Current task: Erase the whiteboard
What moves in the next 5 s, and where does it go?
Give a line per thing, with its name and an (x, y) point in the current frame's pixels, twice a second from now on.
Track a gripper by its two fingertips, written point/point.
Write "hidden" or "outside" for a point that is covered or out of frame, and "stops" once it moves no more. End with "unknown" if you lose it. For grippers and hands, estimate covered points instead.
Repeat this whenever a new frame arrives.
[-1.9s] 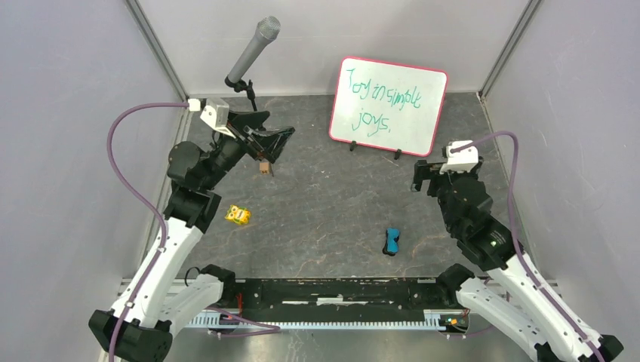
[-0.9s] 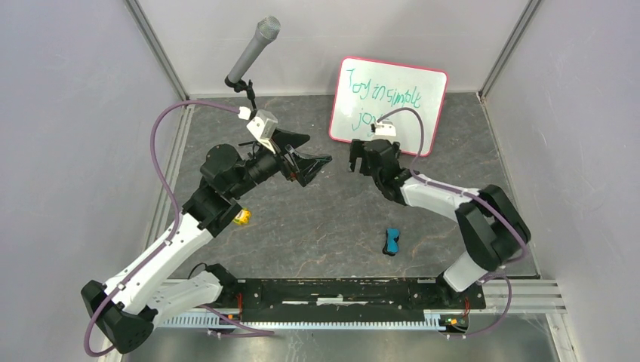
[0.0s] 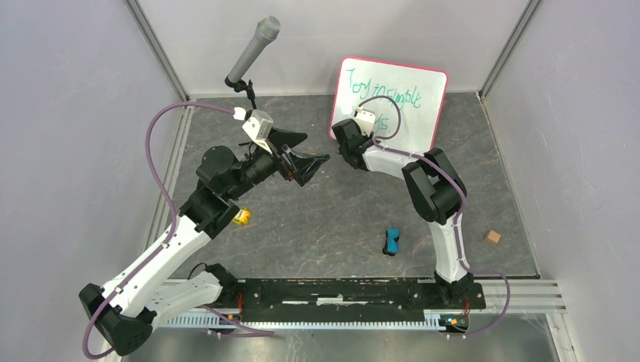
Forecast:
red-framed whiteboard: (388, 106) (388, 106) (376, 115) (372, 135) (372, 148) stops
robot's right gripper: (346, 146)/(359, 149) (353, 144)/(356, 145) (354, 158)/(356, 158) (362, 195)/(365, 194) (357, 215)/(376, 207) (378, 222)/(406, 217) (384, 236)/(405, 236) (387, 242)/(398, 241) (384, 241)/(398, 239) (386, 240)/(396, 238) (387, 238)/(393, 236)

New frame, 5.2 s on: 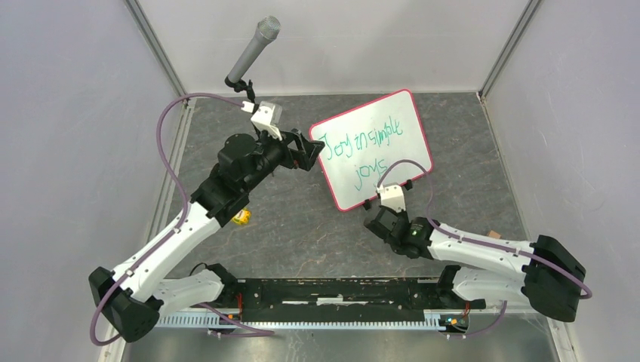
blue eraser: hidden hidden (356, 117) (342, 124) (335, 130) hidden hidden hidden hidden hidden (346, 139)
robot's left gripper: (296, 134)/(322, 142) (290, 132)/(312, 131) (297, 139)/(315, 135) (306, 146)/(318, 143) (310, 148)/(317, 146) (316, 149)/(318, 148) stops
robot's right gripper: (388, 226)/(394, 225) (383, 157)/(388, 157) (351, 114)/(356, 112) (341, 122)/(346, 119) (336, 127)/(340, 124) (327, 133)/(331, 130) (320, 139)/(324, 136) (343, 131)/(347, 129) (325, 142)/(328, 140) (351, 136)/(355, 134) (356, 136)/(360, 134)

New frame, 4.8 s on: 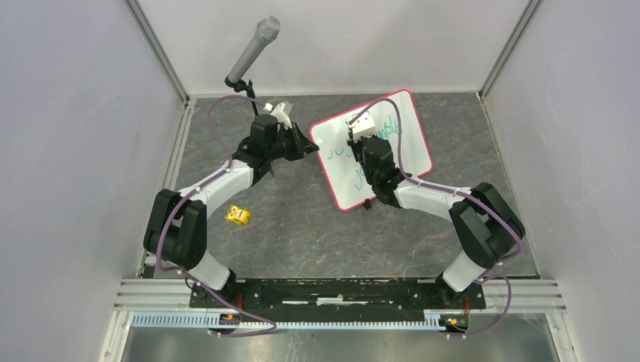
blue eraser: (353, 137) (332, 143) (346, 137) (349, 144) (337, 151) (355, 146) (340, 151) (357, 148) (340, 154) (337, 157) (350, 156)
robot's right gripper: (358, 135)/(363, 133) (333, 136)/(337, 134) (348, 136)/(352, 134) (351, 141)/(355, 139) (336, 147)/(339, 145) (357, 144)/(361, 143) (337, 149)/(340, 148) (349, 149)/(353, 148) (348, 150)/(352, 149) (333, 154)/(336, 152) (351, 155)/(355, 154)

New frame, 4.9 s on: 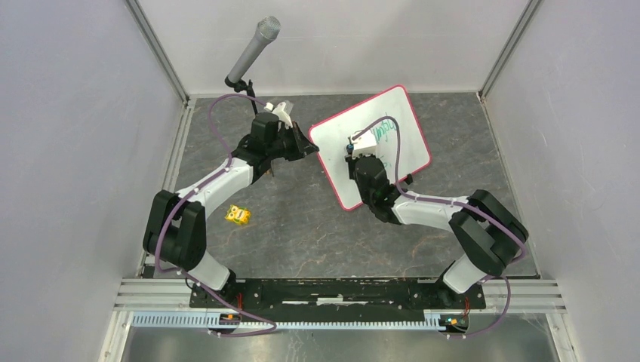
blue eraser: (352, 155) (337, 162) (330, 165) (350, 155) (384, 160) (379, 169) (371, 170) (386, 167) (351, 168) (356, 173) (357, 177)
robot's right gripper: (352, 154)/(356, 153) (331, 160)/(335, 159) (323, 160)/(327, 158) (344, 152)/(348, 151) (392, 159)/(396, 160) (380, 167)/(383, 168) (368, 167)/(372, 167) (385, 166)/(389, 166) (345, 167)/(348, 166) (384, 167)/(387, 168) (354, 176)/(358, 176)

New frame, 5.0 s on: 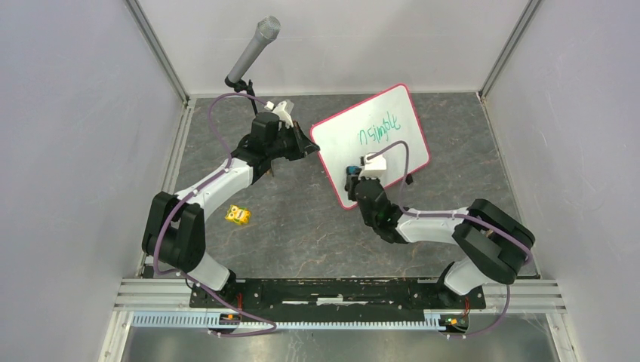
blue eraser: (352, 177) (376, 172) (374, 177) (369, 175) (364, 181) (382, 171) (357, 177) (377, 176) (358, 176) (358, 175) (371, 175)
robot's right gripper: (350, 176)/(354, 176) (376, 171)/(379, 172) (372, 176)/(375, 177) (367, 174)/(371, 174) (362, 180)/(365, 181) (379, 169)/(383, 170) (355, 174)/(359, 175) (379, 174)/(382, 175) (361, 169)/(364, 169) (357, 173)/(361, 174) (372, 173)/(376, 173)

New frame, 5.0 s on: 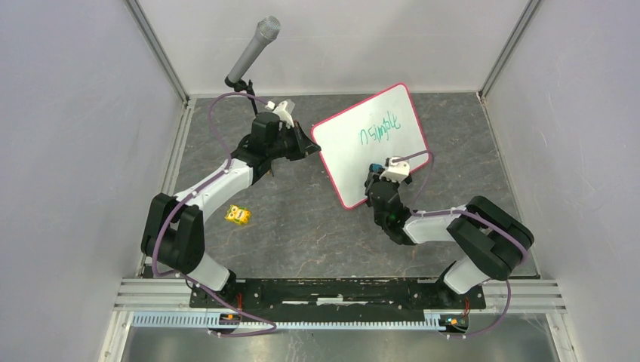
blue eraser: (373, 175) (364, 177) (368, 178) (370, 176) (356, 178) (367, 175) (357, 186) (360, 189) (361, 171) (357, 189) (364, 194)
robot's left gripper: (320, 148)/(320, 148) (318, 148)/(318, 147) (318, 147)/(319, 147) (320, 148)/(320, 148) (316, 147)/(317, 147) (315, 150)/(324, 147) (322, 159)/(327, 156) (323, 160)/(330, 156) stops
robot's right gripper: (371, 173)/(375, 174) (361, 175)/(365, 175) (358, 178)/(361, 178) (373, 172)/(377, 173) (355, 175)/(359, 175) (371, 167)/(374, 167) (355, 185)/(358, 185) (364, 184)/(367, 184) (360, 168)/(363, 168) (357, 187)/(360, 187) (365, 192)/(368, 193)

